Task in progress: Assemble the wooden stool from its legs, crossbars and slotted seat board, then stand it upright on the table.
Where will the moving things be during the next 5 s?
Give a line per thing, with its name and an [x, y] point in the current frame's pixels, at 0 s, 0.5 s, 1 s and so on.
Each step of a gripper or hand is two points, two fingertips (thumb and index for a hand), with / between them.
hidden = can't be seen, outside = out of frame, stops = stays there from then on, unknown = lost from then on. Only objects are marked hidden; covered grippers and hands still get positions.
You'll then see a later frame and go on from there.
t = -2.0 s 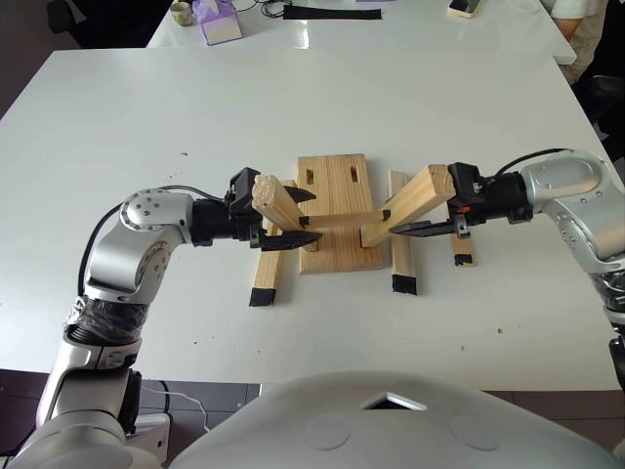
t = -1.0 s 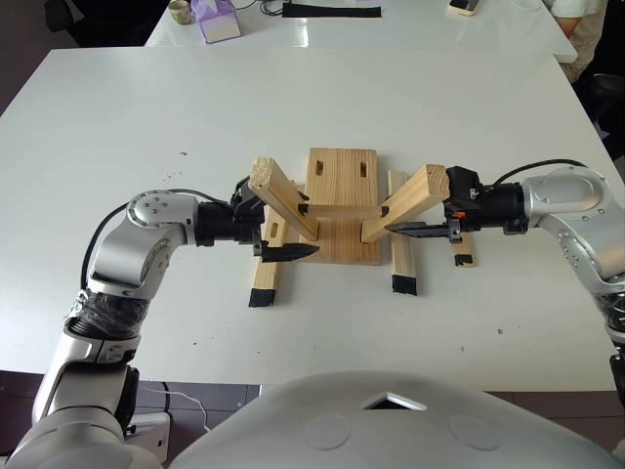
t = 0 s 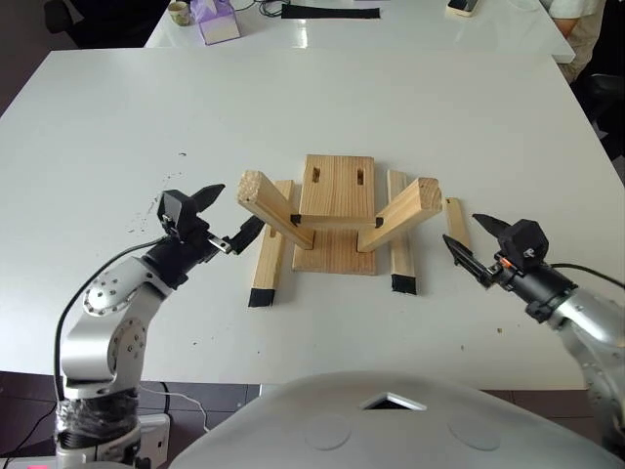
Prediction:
slotted wooden seat board: [337, 213] [339, 213] [339, 213] [341, 208] [344, 204] [347, 199] [348, 199] [348, 199] [347, 202] [347, 201] [347, 206]
wooden stool leg: [278, 213] [280, 212] [280, 212] [285, 206] [290, 199] [295, 192] [297, 193] [297, 193] [298, 193] [297, 193] [328, 214]
wooden stool leg: [398, 215] [400, 215] [400, 215] [403, 208] [406, 201] [409, 193] [412, 192] [412, 192] [407, 192] [409, 192] [426, 185]
short wooden crossbar: [337, 222] [339, 222] [339, 222] [342, 215] [346, 208] [350, 201] [352, 201] [352, 201] [352, 201] [352, 201] [376, 205]
wooden leg with black tip: [273, 242] [273, 242] [273, 242] [273, 242] [273, 242] [273, 242] [273, 242] [266, 237] [228, 248] [221, 249] [218, 250]
wooden leg with black tip: [402, 233] [402, 233] [402, 233] [402, 233] [402, 233] [402, 233] [402, 233] [404, 232] [457, 247] [464, 248] [468, 249]
short wooden crossbar with black tip: [459, 232] [459, 232] [459, 232] hidden hidden hidden [459, 232] [460, 232] [474, 236] [479, 236] [481, 236]
left gripper: [226, 185]/[266, 218] [214, 193]/[258, 209] [205, 157]/[258, 192] [217, 154]/[267, 189] [229, 150]/[277, 185] [240, 147]/[286, 181] [245, 178]/[289, 203] [245, 187]/[287, 208] [208, 192]/[251, 215] [249, 137]/[292, 169] [310, 126]/[348, 166]
right gripper: [442, 234]/[473, 215] [457, 205]/[484, 204] [504, 178]/[537, 182] [474, 178]/[507, 177] [445, 178]/[476, 171] [415, 179]/[445, 166] [408, 203]/[436, 190] [401, 214]/[427, 199] [451, 219]/[476, 208] [416, 253]/[432, 234] [384, 258]/[397, 236]

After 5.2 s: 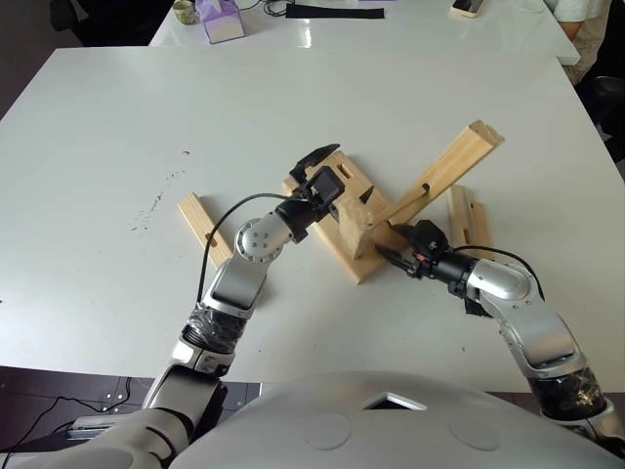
slotted wooden seat board: [347, 211] [340, 212] [340, 213] [342, 212] [343, 214] [343, 215] [344, 216] [346, 215] [347, 217] [349, 221] [350, 224]
wooden stool leg: [355, 231] [407, 217] [410, 216] [412, 211] [416, 183] [420, 155] [423, 135] [421, 131] [397, 129] [353, 128] [310, 128]
wooden stool leg: [438, 179] [428, 141] [425, 140] [423, 138] [392, 127] [360, 115] [339, 108] [336, 109] [347, 113] [371, 120] [396, 127]
short wooden crossbar: [395, 208] [411, 178] [409, 178] [409, 175] [397, 158] [386, 141] [377, 129] [376, 128] [370, 129] [362, 133] [353, 137]
left gripper: [340, 145]/[374, 186] [341, 126]/[375, 170] [312, 79]/[346, 123] [321, 122]/[338, 165] [299, 128]/[320, 170] [276, 135]/[301, 176] [264, 136]/[293, 178] [275, 129]/[305, 173] [282, 135]/[311, 179] [286, 154]/[311, 197] [290, 174]/[311, 215]
right gripper: [375, 244]/[390, 226] [398, 229]/[415, 211] [397, 256]/[413, 236] [368, 292]/[377, 269] [377, 267]/[388, 246] [387, 243]/[400, 224] [392, 224]/[407, 207] [390, 217]/[404, 199] [389, 213]/[402, 194] [387, 210]/[400, 190] [386, 208]/[398, 187]

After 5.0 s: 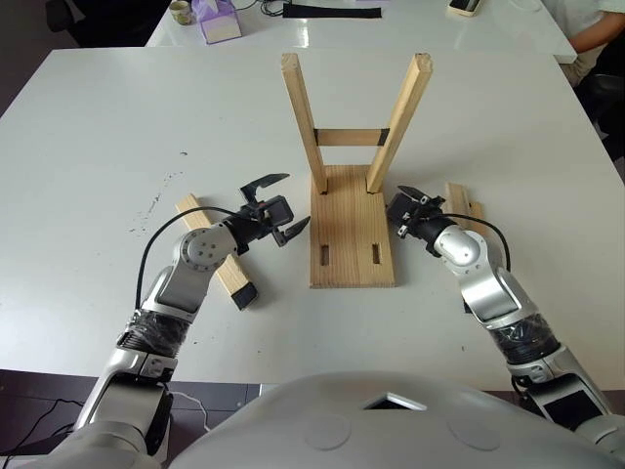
short wooden crossbar with black tip: [481, 236] hidden [481, 236] [482, 236] [483, 236] [481, 236] [481, 236] [480, 236] [483, 202] [482, 74] [409, 94]
left gripper: [290, 175]/[311, 216] [218, 125]/[264, 162] [163, 198]/[203, 228] [166, 195]/[206, 224] [173, 192]/[214, 219] [185, 191]/[225, 218] [185, 191]/[226, 216] [173, 179]/[217, 201] [176, 141]/[225, 165] [270, 69]/[318, 111] [359, 97]/[384, 155]
right gripper: [386, 208]/[397, 187] [416, 206]/[436, 190] [475, 238]/[501, 229] [470, 240]/[494, 234] [486, 230]/[511, 224] [472, 237]/[494, 231] [470, 241]/[492, 237] [471, 245]/[492, 242] [475, 218]/[496, 214] [482, 117]/[503, 102] [428, 152]/[441, 122]

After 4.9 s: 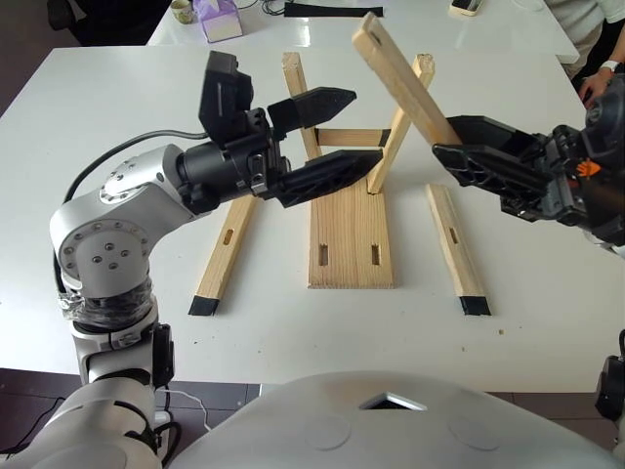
wooden leg with black tip: [226, 249] [226, 249] [226, 249] [226, 249] [226, 249] [230, 249] [238, 248] [238, 247] stops
short wooden crossbar with black tip: [412, 88] [394, 116] [376, 145] [275, 141] [187, 194] [181, 236] [200, 235] [207, 230] [211, 224] [214, 220] [221, 216]
left gripper: [356, 94]/[383, 154] [368, 111]/[386, 158] [379, 129]/[390, 162] [284, 121]/[293, 146] [193, 178]/[199, 198] [188, 222]/[192, 239] [208, 220]/[212, 238] [214, 216]/[219, 234] [217, 212]/[223, 229] [220, 208]/[226, 226] [227, 203]/[234, 219]
right gripper: [432, 148]/[445, 118] [415, 169]/[425, 139] [399, 191]/[405, 161] [406, 210]/[416, 184] [416, 217]/[433, 196] [418, 215]/[437, 195] [420, 212]/[440, 193] [419, 213]/[438, 194] [417, 216]/[435, 196] [416, 218]/[435, 197] [413, 222]/[430, 201]

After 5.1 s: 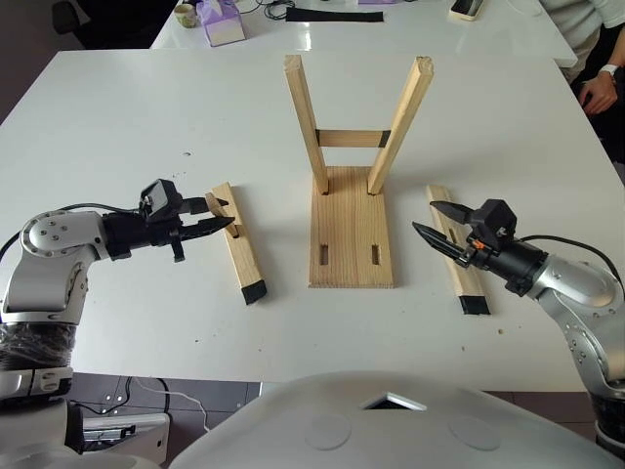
wooden leg with black tip: [238, 242] [242, 239] [240, 238] [238, 237] [236, 236] [235, 236] [235, 236] [228, 235] [211, 234] stops
short wooden crossbar with black tip: [223, 215] [224, 209] [220, 209] [214, 210] [210, 211] [210, 211] [211, 210] [206, 208] [195, 202] stops
left gripper: [228, 202]/[235, 218] [228, 196]/[237, 210] [225, 171]/[237, 186] [220, 141]/[237, 158] [222, 127]/[242, 146] [251, 175]/[268, 194] [280, 222]/[295, 243] [269, 241]/[282, 262] [195, 216]/[209, 238] [185, 227]/[207, 247] [197, 233]/[217, 250]
right gripper: [412, 223]/[430, 202] [411, 223]/[428, 202] [412, 223]/[428, 203] [412, 224]/[428, 204] [413, 225]/[427, 205] [411, 228]/[426, 207] [408, 230]/[425, 210] [409, 236]/[426, 216] [413, 246]/[432, 228] [419, 248]/[437, 230] [418, 247]/[436, 230]

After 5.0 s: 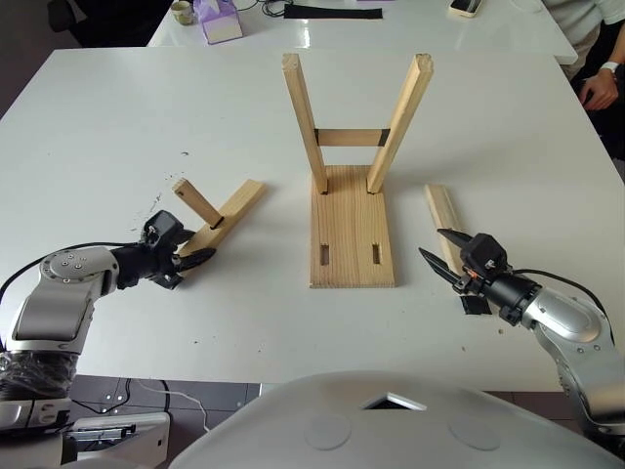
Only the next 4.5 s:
wooden leg with black tip: [212, 234] [206, 160] [264, 76] [390, 105] [412, 123] [429, 121] [432, 173] [425, 218] [424, 227] [433, 226]
short wooden crossbar with black tip: [198, 203] [161, 123] [170, 26] [288, 45] [300, 68] [322, 73] [353, 150] [359, 212] [358, 223] [365, 226]
left gripper: [197, 233]/[217, 250] [190, 167]/[208, 179] [232, 95]/[248, 115] [336, 123]/[349, 157] [351, 147]/[362, 183] [344, 152]/[355, 186] [296, 164]/[312, 193] [271, 173]/[292, 202] stops
right gripper: [418, 247]/[436, 230] [432, 210]/[451, 189] [452, 148]/[460, 109] [433, 133]/[425, 75] [399, 141]/[396, 92] [406, 140]/[406, 103] [413, 190]/[416, 156] [409, 235]/[411, 202] [409, 245]/[409, 211] [419, 246]/[417, 212]
person's hand: [581, 101]/[585, 108] [580, 98]/[584, 106] [575, 88]/[580, 98] [570, 79]/[576, 91] outside outside outside outside [561, 29]/[567, 41] [563, 29]/[571, 41]

